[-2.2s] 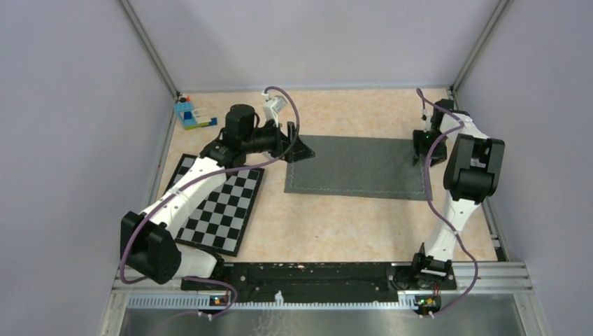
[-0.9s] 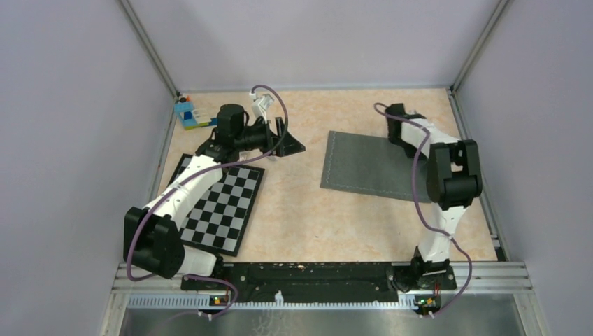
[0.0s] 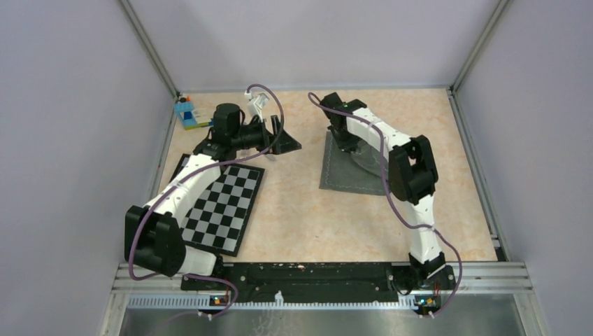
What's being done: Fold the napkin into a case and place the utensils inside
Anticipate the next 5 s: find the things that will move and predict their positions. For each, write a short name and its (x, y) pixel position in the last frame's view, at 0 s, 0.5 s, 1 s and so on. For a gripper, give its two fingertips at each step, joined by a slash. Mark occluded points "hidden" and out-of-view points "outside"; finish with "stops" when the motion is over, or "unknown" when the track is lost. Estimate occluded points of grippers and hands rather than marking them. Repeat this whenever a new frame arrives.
dark grey cloth napkin: (359, 164) (357, 164) (353, 164) (352, 163) (352, 163) (352, 163) (352, 163) (351, 164) (350, 171) stops
robot's left gripper: (287, 144)/(300, 145) (287, 145)/(300, 145) (287, 145)/(299, 145) (286, 145)/(299, 144) (286, 144)/(299, 144) (287, 150)/(300, 148) (288, 152)/(301, 149) (288, 153)/(301, 150) stops
robot's right gripper: (350, 152)/(351, 151) (344, 155)/(344, 155) (337, 153)/(338, 153) (331, 152)/(332, 152) (330, 145)/(343, 144) (366, 157)/(380, 163) (363, 160)/(372, 164) (352, 181)/(359, 184) (352, 164)/(364, 169) (351, 167)/(362, 173) (341, 168)/(349, 173)

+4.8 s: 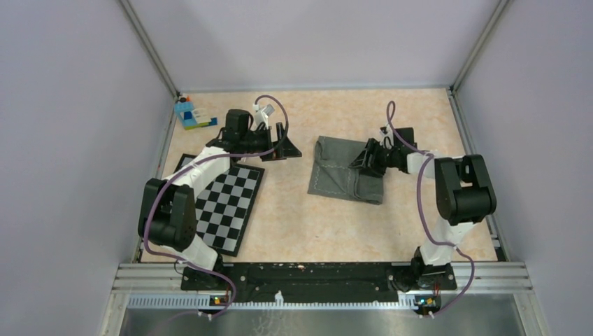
dark grey cloth napkin: (348, 170) (348, 171) (348, 165) (349, 151) (347, 151) (346, 159) (346, 170) stops
robot's left gripper: (287, 157)/(300, 153) (284, 156)/(299, 154) (293, 163)/(308, 160) (311, 164)/(328, 163) (314, 148)/(333, 149) (313, 165)/(332, 163) (312, 195)/(326, 191) (317, 196)/(323, 193) (320, 203)/(327, 200) (318, 206)/(328, 202) (324, 203)/(324, 203)
robot's right gripper: (349, 167)/(358, 172) (308, 177)/(316, 180) (359, 192)/(361, 193) (365, 150)/(371, 152) (351, 161)/(357, 163) (354, 170)/(359, 172) (374, 173)/(384, 178) (375, 174)/(384, 178) (375, 175)/(386, 179) (381, 178)/(392, 184) (381, 179)/(395, 189)

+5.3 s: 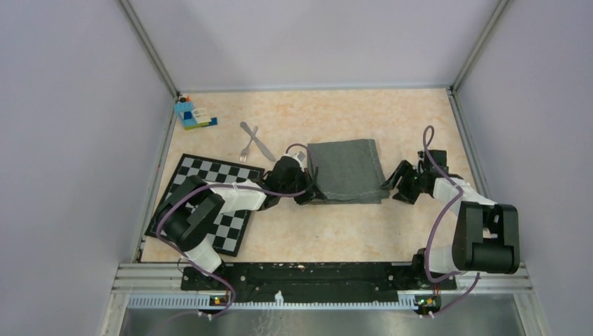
robot's left gripper: (326, 198)/(326, 198) (323, 195)/(323, 195) (321, 196)/(321, 196) (314, 196)/(314, 196) (309, 194)/(309, 194) (306, 201)/(306, 201) (299, 203)/(307, 200) (312, 198)/(313, 197) stops
robot's right gripper: (382, 188)/(393, 196) (379, 190)/(389, 196) (383, 194)/(384, 194) (378, 195)/(379, 195) (375, 195)/(375, 196) (372, 196)/(372, 197) (371, 189)/(380, 193) (356, 189)/(367, 194) (300, 168)/(310, 175) (290, 161)/(298, 168) (284, 139)/(291, 147)

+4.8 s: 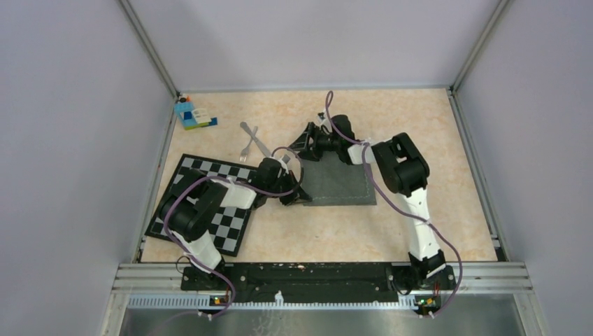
dark grey cloth napkin: (338, 174) (334, 174) (334, 174) (334, 174) (339, 174) (356, 171) (347, 175) (343, 178) stops
robot's left gripper: (311, 199)/(311, 199) (307, 199)/(310, 198) (315, 153)/(317, 153) (314, 150)/(314, 150) (309, 149)/(309, 149) (307, 147)/(308, 147) (330, 152)/(334, 150) (320, 157)/(321, 156) (319, 152)/(332, 149) (302, 198)/(309, 196) (306, 200)/(309, 199)
robot's right gripper: (288, 149)/(296, 156) (284, 125)/(292, 132) (326, 128)/(333, 137) (332, 138)/(337, 146) (342, 138)/(347, 147) (362, 133)/(366, 142) (343, 137)/(348, 146) (358, 141)/(362, 151) (368, 145)/(384, 152) (373, 189)/(382, 193) (375, 190)/(382, 192)

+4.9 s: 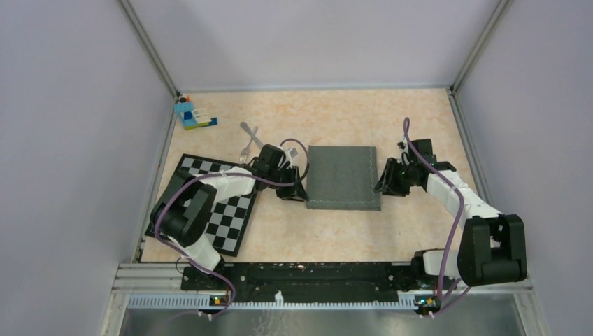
robot's left gripper: (305, 199)/(308, 199) (309, 204)/(309, 204) (310, 208)/(311, 208) (306, 207)/(311, 206) (313, 202)/(313, 202) (311, 209)/(311, 209) stops
robot's right gripper: (375, 190)/(382, 192) (376, 190)/(382, 193) (377, 199)/(383, 201) (380, 198)/(385, 201) (379, 199)/(385, 201) (379, 199)/(384, 202) (378, 200)/(382, 201) (377, 202)/(381, 204) (371, 198)/(371, 198) (325, 165)/(325, 165) (311, 156)/(311, 156)

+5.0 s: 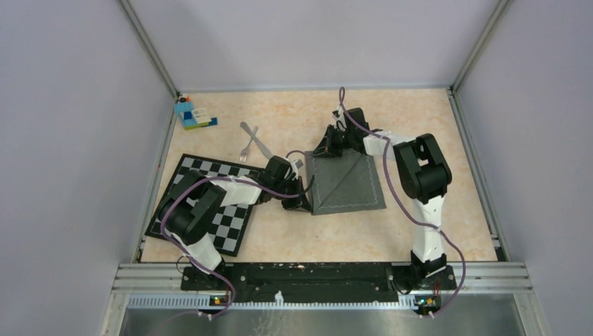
robot's left gripper: (313, 210)/(313, 210) (313, 211)/(313, 211) (312, 210)/(312, 210) (309, 206)/(309, 206) (318, 204)/(318, 204) (318, 205)/(318, 205) (318, 205)/(318, 205) (318, 205)/(318, 205) (318, 196)/(325, 195) (315, 153)/(321, 152) (309, 156)/(314, 155)
robot's right gripper: (311, 156)/(311, 156) (311, 154)/(311, 154) (309, 154)/(310, 154) (309, 155)/(309, 155) (309, 155)/(310, 155) (328, 137)/(337, 142) (331, 159)/(337, 165) (337, 146)/(341, 152) (345, 135)/(353, 141) (350, 171)/(353, 173) (349, 172)/(352, 173)

